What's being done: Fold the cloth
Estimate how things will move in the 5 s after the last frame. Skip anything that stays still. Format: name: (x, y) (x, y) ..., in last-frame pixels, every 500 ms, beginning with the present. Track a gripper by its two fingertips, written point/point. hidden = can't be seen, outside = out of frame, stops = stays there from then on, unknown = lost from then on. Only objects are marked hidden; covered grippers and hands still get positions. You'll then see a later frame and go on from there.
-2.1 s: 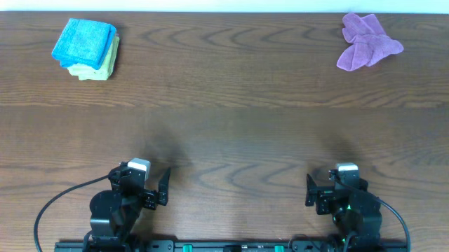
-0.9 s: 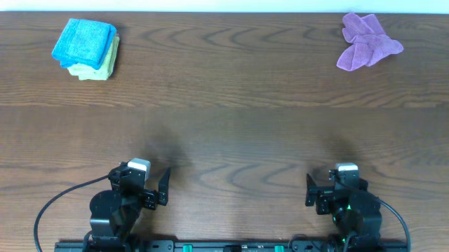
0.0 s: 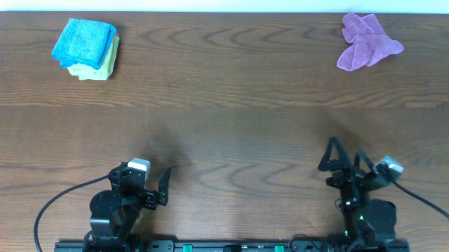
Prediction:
purple cloth: (368, 42) (368, 42) (368, 42) (368, 42) (368, 42) (330, 47) (266, 54) (236, 72) (228, 96) (223, 106) (223, 106)
robot's right gripper: (333, 138)/(357, 149) (332, 104)/(358, 120) (356, 54)/(384, 71) (368, 43)/(393, 62) (374, 52)/(383, 58) (361, 54)/(361, 54) (289, 32)/(289, 32) (193, 81)/(193, 81) (216, 72)/(230, 60) (245, 100)/(274, 92) (246, 114)/(264, 111)

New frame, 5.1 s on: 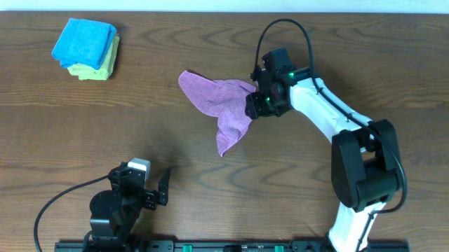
purple cloth: (223, 106) (223, 106) (226, 106) (255, 92) (238, 110) (232, 114) (232, 116) (233, 118) (234, 120) (238, 122) (239, 123)
robot's left gripper: (136, 161)/(169, 170) (136, 161)/(169, 170) (136, 161)/(169, 170) (136, 161)/(169, 170) (136, 161)/(169, 170) (136, 161)/(169, 170) (136, 161)/(169, 170) (136, 161)/(169, 170) (136, 161)/(169, 170) (136, 161)/(169, 170) (160, 159)/(187, 175)
robot's right gripper: (246, 112)/(263, 110) (245, 107)/(260, 104) (252, 107)/(252, 107) (288, 68)/(288, 68) (200, 94)/(212, 88) (226, 98)/(253, 85) (246, 127)/(267, 121) (252, 133)/(253, 133) (258, 142)/(259, 142) (248, 145)/(266, 144) (278, 134)/(303, 127)

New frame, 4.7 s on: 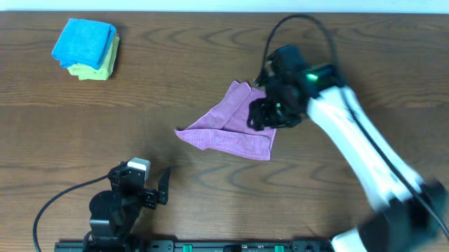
purple cloth: (239, 123) (239, 123) (239, 123) (239, 123) (239, 123) (239, 123) (239, 123) (238, 123) (234, 120) (226, 118) (226, 118)
robot's left gripper: (135, 159)/(169, 168) (173, 162)/(196, 182) (174, 149)/(195, 177) (188, 119)/(211, 136) (214, 88)/(242, 106) (218, 88)/(241, 101) (227, 97)/(242, 106) (229, 99)/(230, 99) (205, 89)/(205, 90) (157, 92)/(183, 102) (164, 100)/(196, 107)
robot's right gripper: (249, 124)/(269, 122) (294, 162)/(319, 152) (315, 208)/(338, 193) (311, 196)/(336, 179) (315, 194)/(342, 178) (321, 193)/(350, 178) (323, 191)/(353, 177) (323, 191)/(352, 177) (324, 191)/(352, 177) (313, 178)/(342, 164) (289, 151)/(316, 141)

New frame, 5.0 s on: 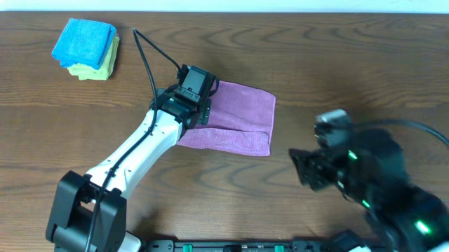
purple cloth: (226, 118) (226, 118) (226, 118) (226, 118) (226, 118) (225, 119) (223, 122) (221, 126) (217, 134) (215, 137) (221, 134)
robot's left gripper: (164, 100)/(196, 107) (170, 91)/(200, 93) (189, 92)/(214, 93) (206, 90)/(206, 90) (202, 87)/(202, 87) (201, 88)/(201, 88) (196, 89)/(197, 89) (195, 89)/(196, 89) (196, 88)/(196, 88) (194, 86)/(194, 86) (174, 124)/(174, 124)
robot's right gripper: (289, 151)/(316, 141) (267, 132)/(285, 128) (259, 138)/(271, 137) (260, 138)/(273, 136) (257, 142)/(269, 140) (247, 145)/(255, 144) (247, 160)/(247, 160) (238, 179)/(238, 179) (228, 195)/(242, 189) (228, 175)/(243, 168) (255, 133)/(255, 133)

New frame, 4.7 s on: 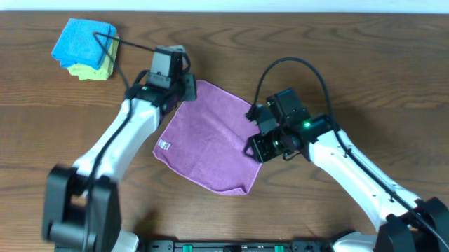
purple cloth: (215, 137) (225, 131) (235, 125) (242, 121) (245, 120) stops
robot's left gripper: (185, 84)/(186, 84) (172, 137)/(172, 137) (176, 139)/(177, 139) (186, 135)/(187, 135) (199, 138)/(199, 138) (190, 148)/(200, 147) (184, 152)/(198, 151) (189, 155)/(203, 153) (191, 152)/(204, 150) (191, 151)/(205, 149) (197, 150)/(199, 150)
robot's right gripper: (244, 153)/(253, 149) (256, 132)/(256, 132) (265, 120)/(265, 120) (283, 92)/(283, 92) (274, 104)/(276, 104) (279, 143)/(288, 146) (277, 162)/(288, 166) (276, 161)/(287, 168) (274, 158)/(284, 167) (277, 159)/(283, 165) (281, 165)/(281, 165)

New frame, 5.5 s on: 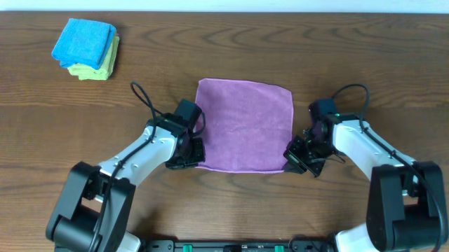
purple cloth: (243, 126) (243, 121) (242, 107) (241, 100) (241, 97) (241, 97) (241, 97) (241, 97) (241, 99) (239, 106) (238, 112)
robot's left gripper: (195, 163)/(195, 163) (200, 144)/(201, 144) (196, 107)/(197, 107) (199, 68)/(199, 68) (197, 87)/(197, 87) (184, 91)/(201, 88) (197, 74)/(197, 74) (197, 85)/(198, 85) (196, 95)/(197, 95) (192, 108)/(192, 108) (189, 114)/(190, 114)
robot's right gripper: (284, 170)/(284, 170) (286, 150)/(286, 150) (286, 96)/(286, 96) (290, 73)/(290, 73) (290, 92)/(290, 92) (290, 96)/(291, 96) (284, 82)/(284, 82) (283, 97)/(283, 97) (283, 102)/(283, 102) (282, 103)/(282, 103) (282, 114)/(282, 114)

